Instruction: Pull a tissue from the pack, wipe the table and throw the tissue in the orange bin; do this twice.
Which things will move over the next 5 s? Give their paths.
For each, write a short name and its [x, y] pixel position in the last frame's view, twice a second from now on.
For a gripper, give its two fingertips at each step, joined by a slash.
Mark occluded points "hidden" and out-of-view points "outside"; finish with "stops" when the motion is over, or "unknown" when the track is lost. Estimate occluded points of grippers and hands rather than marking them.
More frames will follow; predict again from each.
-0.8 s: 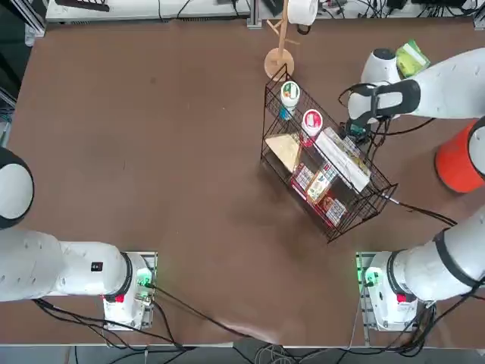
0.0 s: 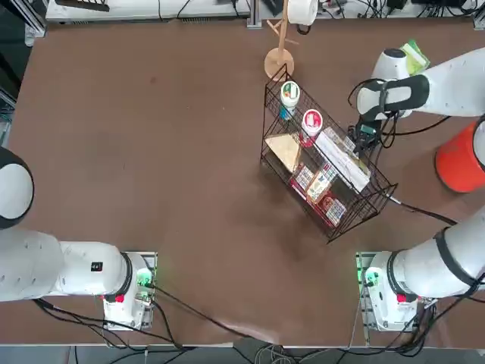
white tissue: [352, 148] [353, 149] [352, 148] [348, 145] [347, 144] [354, 149] [369, 148] [398, 133] [440, 112] [476, 106] hidden
right gripper: [355, 152]/[359, 153] [358, 153]/[362, 155] [355, 150]/[358, 152] [346, 142]/[350, 144] [345, 140]/[349, 142] [355, 143]/[359, 145] [372, 137]/[375, 138] [402, 116]/[406, 117] [446, 89]/[451, 91] [480, 77]/[483, 78] outside

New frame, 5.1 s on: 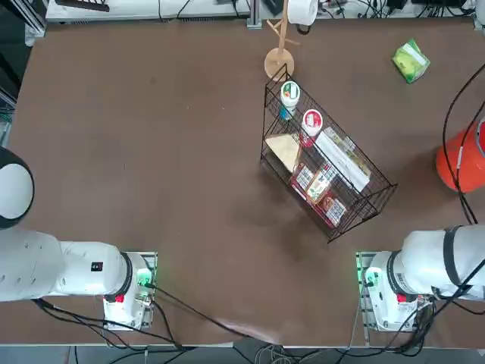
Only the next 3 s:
right gripper: outside outside outside outside outside [464, 63]/[481, 59] [452, 44]/[478, 37]

